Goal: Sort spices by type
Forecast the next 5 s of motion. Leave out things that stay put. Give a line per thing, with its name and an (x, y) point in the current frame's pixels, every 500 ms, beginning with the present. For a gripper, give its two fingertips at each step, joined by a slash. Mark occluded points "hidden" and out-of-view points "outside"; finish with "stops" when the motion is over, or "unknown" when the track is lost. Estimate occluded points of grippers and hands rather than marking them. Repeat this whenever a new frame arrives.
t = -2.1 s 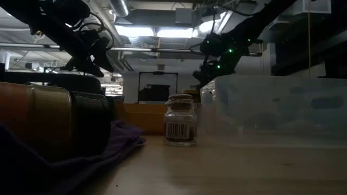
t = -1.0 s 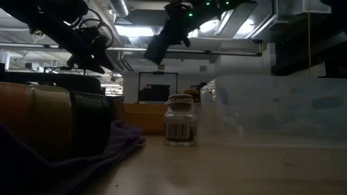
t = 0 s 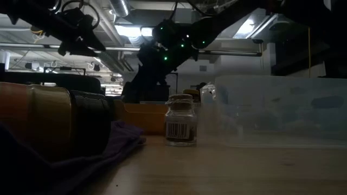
small dark spice tin: (130, 96) (128, 101) (126, 105) (125, 109) stops
robot's left gripper: (98, 55)/(105, 50) (96, 58)/(103, 53) (96, 58)/(103, 53) (96, 58)/(103, 53) (96, 64)/(103, 60) (99, 63)/(105, 57) (102, 59)/(107, 53) stops
robot's right gripper: (129, 87)/(132, 90) (128, 89)/(132, 91) (128, 90)/(133, 93) (129, 85)/(135, 88) (161, 35)/(165, 40) (211, 36)/(214, 42) (244, 56)/(246, 59) (244, 94)/(244, 94) (243, 103)/(243, 103) (241, 112)/(242, 112) (241, 112)/(242, 111)

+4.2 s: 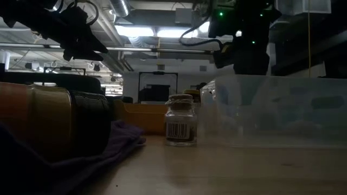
small glass spice jar: hidden hidden hidden (237, 113) (227, 106) (209, 92) (175, 75) (172, 102) (174, 107) hidden hidden
robot's left gripper: (103, 59)/(107, 52) (103, 59)/(107, 52) (103, 59)/(107, 52) (103, 59)/(107, 52) (103, 59)/(107, 52) (103, 59)/(107, 52) (103, 59)/(107, 52) (103, 59)/(107, 52) (103, 59)/(107, 52) (103, 58)/(107, 52) (107, 46)/(110, 38)
robot's right gripper: (244, 108)/(244, 108) (241, 112)/(241, 112) (235, 105)/(236, 105) (236, 104)/(237, 105) (233, 103)/(234, 104) (210, 78)/(212, 82) (178, 65)/(179, 69) (176, 95)/(176, 96) (175, 99)/(175, 99) stops

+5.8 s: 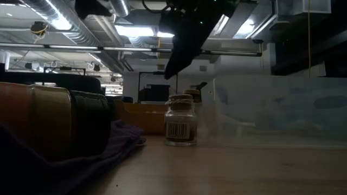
dark rectangular spice tin: hidden hidden hidden hidden hidden hidden hidden (89, 24) (105, 42) (120, 64) (131, 83)
robot's left gripper: (110, 15)/(107, 2) (9, 35)/(6, 14) outside outside outside outside outside (57, 13)/(55, 3) (108, 36)/(110, 36) (122, 64)/(124, 64) (131, 77)/(132, 76)
robot's right gripper: (165, 75)/(166, 78) (176, 63)/(173, 66) (189, 68)/(183, 71) (190, 65)/(183, 68) (192, 62)/(183, 65) (192, 62)/(184, 66) (198, 40)/(190, 45) (193, 24)/(186, 31) (169, 9)/(167, 17) (172, 14)/(170, 20) (174, 15)/(172, 21)

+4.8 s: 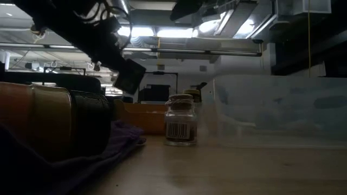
dark rectangular spice tin: (130, 77) (128, 89) (129, 96) (129, 101) hidden hidden hidden hidden hidden hidden hidden
robot's left gripper: (130, 71)/(132, 71) (129, 83)/(130, 83) (127, 89)/(128, 89) (127, 93)/(127, 94) (126, 93)/(128, 93) (131, 79)/(133, 78) (133, 60)/(134, 56) (132, 54)/(132, 49) (131, 51)/(129, 45) (130, 51)/(129, 45) (129, 57)/(127, 51)
robot's right gripper: (173, 14)/(171, 21) (174, 15)/(172, 21) (173, 15)/(171, 21) (173, 15)/(171, 21) (174, 15)/(172, 21) (179, 13)/(175, 22) (195, 11)/(179, 26) (173, 65)/(165, 75) (172, 87)/(169, 95) (174, 94)/(171, 100) (180, 119)/(176, 119)

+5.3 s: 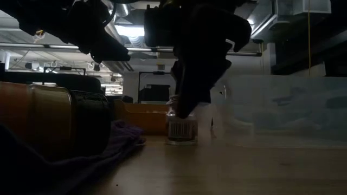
corked glass jar with barcode: (182, 120) (161, 75) (150, 84) (150, 105) (149, 110) (148, 112) (149, 112) (149, 113) (147, 112) (140, 108) (136, 106)
robot's left gripper: (128, 57)/(127, 52) (128, 54)/(127, 49) (123, 33)/(119, 24) (115, 18)/(109, 7) (115, 17)/(108, 5) (116, 10)/outside (102, 10)/outside (74, 10)/outside (65, 13)/outside (61, 20)/(50, 3) (61, 20)/(50, 3)
robot's right gripper: (179, 118)/(176, 119) (157, 67)/(157, 75) (147, 79)/(150, 83) (145, 108)/(148, 108) (145, 107)/(147, 108) (144, 107)/(147, 107) (145, 107)/(148, 108) (144, 107)/(148, 107) (142, 106)/(148, 108) (134, 103)/(141, 105) (131, 101)/(138, 103)

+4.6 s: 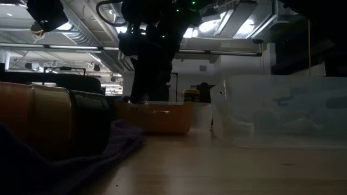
corked glass jar with barcode: (138, 106) (136, 106) (134, 115) hidden hidden hidden hidden hidden hidden hidden hidden
robot's left gripper: (61, 20)/(50, 3) (61, 20)/(50, 3) (61, 20)/(50, 3) (61, 20)/(50, 3) (61, 21)/(50, 3) (2, 20)/outside outside outside outside outside outside
robot's right gripper: (133, 102)/(139, 104) (130, 101)/(137, 103) (136, 102)/(147, 105) (148, 73)/(156, 81) (168, 25)/(170, 43) (208, 25)/(200, 39) (199, 18)/(192, 34) stops

